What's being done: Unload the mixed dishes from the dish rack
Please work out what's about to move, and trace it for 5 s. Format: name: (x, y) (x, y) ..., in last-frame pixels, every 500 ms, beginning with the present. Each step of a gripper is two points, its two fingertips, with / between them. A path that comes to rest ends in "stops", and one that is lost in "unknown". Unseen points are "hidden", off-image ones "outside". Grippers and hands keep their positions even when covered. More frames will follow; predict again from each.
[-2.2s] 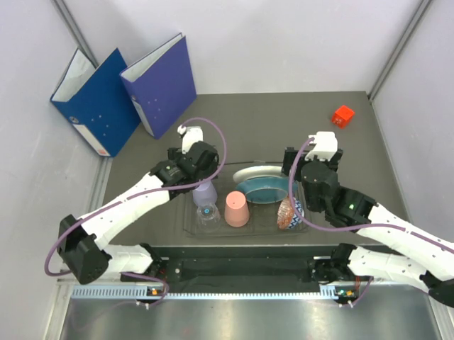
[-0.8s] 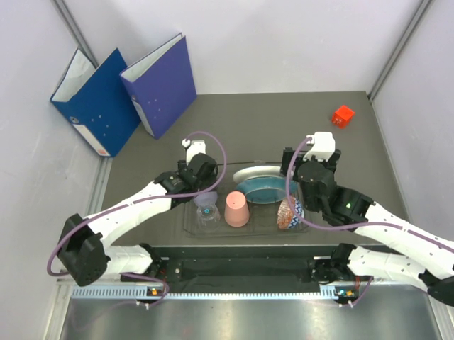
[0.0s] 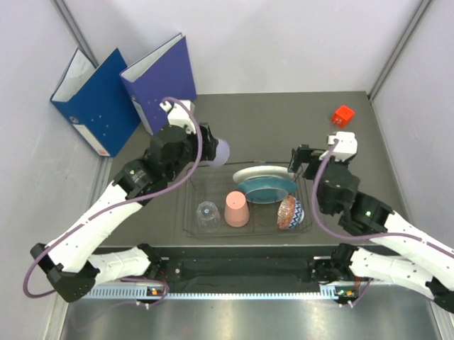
lavender plastic cup: (215, 151) (239, 120) (255, 115) (276, 109) (301, 94) (345, 115) (352, 149) (350, 154) (350, 152) hidden hidden
robot's left gripper: (196, 140)/(216, 141) (222, 108)/(229, 103) (250, 106)/(248, 102) (259, 112)/(258, 108) (248, 104)/(258, 97) (199, 118)/(215, 105) (194, 143)/(211, 131) (196, 149)/(213, 136) (198, 150)/(215, 138) (199, 158)/(221, 152) (217, 183)/(243, 187)
robot's right gripper: (295, 148)/(325, 150) (303, 126)/(326, 126) (278, 120)/(291, 116) (272, 118)/(278, 116) (289, 100)/(289, 100) (352, 105)/(353, 106) (347, 138)/(348, 138) (345, 144)/(346, 145) (337, 140)/(346, 145) (312, 94)/(332, 103) (286, 134)/(311, 136)

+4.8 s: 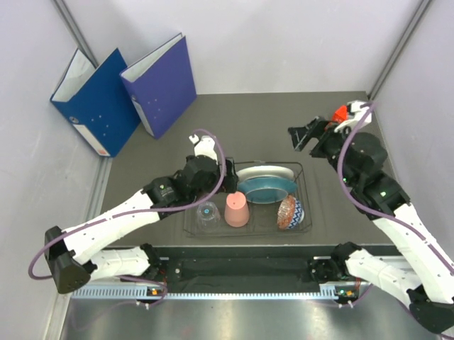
pink plastic cup: (236, 209) (236, 209) (236, 209) (235, 203) (233, 171) (240, 126) (264, 125) (263, 123) (302, 115) hidden (358, 167)
robot's left gripper: (212, 176)/(237, 178) (218, 189)/(244, 195) (220, 199)/(244, 204) (222, 200)/(241, 205) (218, 163)/(237, 169) (220, 122)/(232, 123) (249, 120)/(249, 118) (248, 118)/(247, 115) (244, 122)/(250, 117) (218, 128)/(232, 120) (217, 141)/(231, 132)
robot's right gripper: (291, 127)/(315, 130) (285, 140)/(309, 141) (284, 140)/(308, 141) (283, 142)/(307, 143) (287, 141)/(310, 141) (285, 141)/(301, 136) (283, 140)/(297, 134) (273, 134)/(274, 133) (293, 126)/(293, 126) (352, 109)/(353, 109) (354, 157)/(354, 158)

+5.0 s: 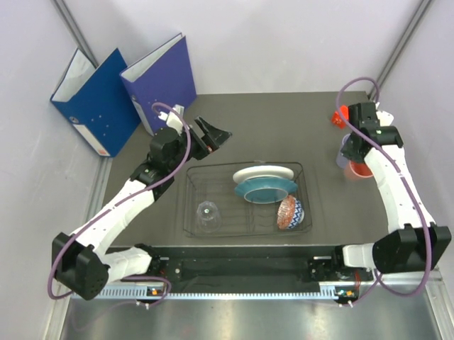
robot's left gripper: (217, 143)/(231, 133) (217, 147)/(231, 138) (218, 150)/(233, 140) (219, 152)/(234, 142) (212, 157)/(230, 149) (204, 178)/(229, 179) (200, 181)/(225, 183) (194, 181)/(220, 181) (195, 198)/(220, 198) (198, 208)/(222, 209) (200, 208)/(218, 209)
robot's right gripper: (352, 158)/(353, 158) (345, 161)/(345, 161) (341, 160)/(345, 162) (344, 154)/(351, 158) (336, 123)/(347, 129) (301, 142)/(315, 142) (314, 143)/(331, 149) (319, 148)/(336, 155) (317, 148)/(333, 155) (314, 151)/(330, 158) (312, 153)/(328, 159)

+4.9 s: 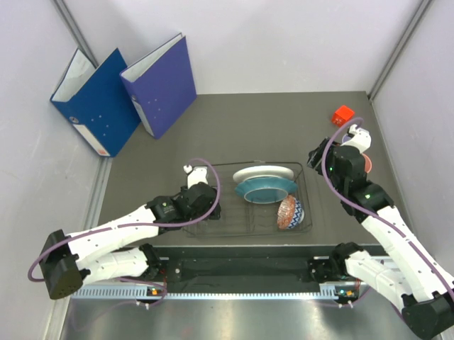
clear drinking glass: (206, 215) (217, 185) (244, 154) (262, 142) (265, 140) (315, 122) hidden (397, 149) (388, 156) (380, 163) (379, 165)
robot's left gripper: (201, 208)/(219, 209) (204, 179)/(223, 180) (245, 150)/(256, 153) (255, 133)/(259, 130) (258, 132)/(261, 129) (244, 134)/(256, 129) (221, 142)/(238, 135) (222, 147)/(239, 140) (225, 156)/(241, 149) (226, 160)/(242, 153) (227, 161)/(243, 153)
robot's right gripper: (312, 153)/(328, 159) (310, 149)/(326, 155) (297, 139)/(311, 139) (284, 143)/(293, 140) (274, 143)/(279, 141) (305, 130)/(305, 130) (379, 109)/(379, 110) (402, 129)/(402, 129) (390, 143)/(390, 144) (378, 156)/(378, 156) (376, 147)/(381, 154)

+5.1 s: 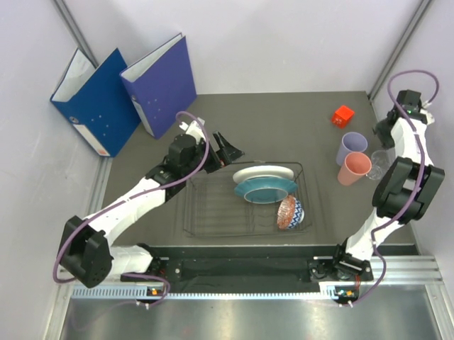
red and blue patterned bowl: (290, 212) (290, 212) (290, 212) (290, 212) (290, 212) (290, 212) (290, 212) (292, 211) (287, 194) (277, 158) (238, 147)
robot's left gripper: (228, 161)/(244, 153) (219, 163)/(238, 157) (207, 159)/(228, 159) (239, 174)/(260, 185) (266, 201)/(286, 211) (284, 209)/(300, 218) (293, 217)/(300, 222) (299, 222)/(299, 222) (297, 219)/(297, 219) (289, 187)/(289, 187) (242, 165)/(242, 165)
robot's right gripper: (378, 136)/(384, 146) (335, 58)/(357, 76) (276, 144)/(303, 147) (296, 142)/(323, 148) (314, 135)/(339, 143) (313, 139)/(338, 147) (310, 143)/(335, 151) (310, 143)/(336, 151) (314, 143)/(338, 151) (335, 124)/(361, 136) (295, 107)/(325, 114)

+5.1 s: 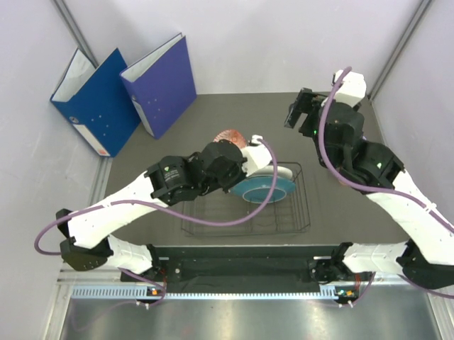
red and blue patterned bowl: (231, 146) (230, 170) (242, 182) (246, 174) (250, 163) (261, 139) (272, 115) (290, 97) (291, 112) (297, 130) (296, 133)
robot's left gripper: (238, 169)/(238, 169) (228, 198)/(228, 198) (234, 207)/(234, 207) (236, 193)/(236, 193) (238, 192)/(238, 192) (242, 188)/(241, 190) (220, 123)/(237, 154) (194, 121)/(224, 129) (197, 135)/(226, 141) (201, 142)/(229, 149) (203, 145)/(230, 151)
robot's right gripper: (294, 105)/(323, 111) (277, 114)/(303, 114) (264, 140)/(286, 135) (254, 160)/(274, 152) (255, 170)/(264, 166) (260, 163)/(260, 163) (288, 115)/(288, 115) (296, 102)/(296, 102) (307, 118)/(307, 118) (311, 136)/(311, 136) (303, 140)/(311, 143)

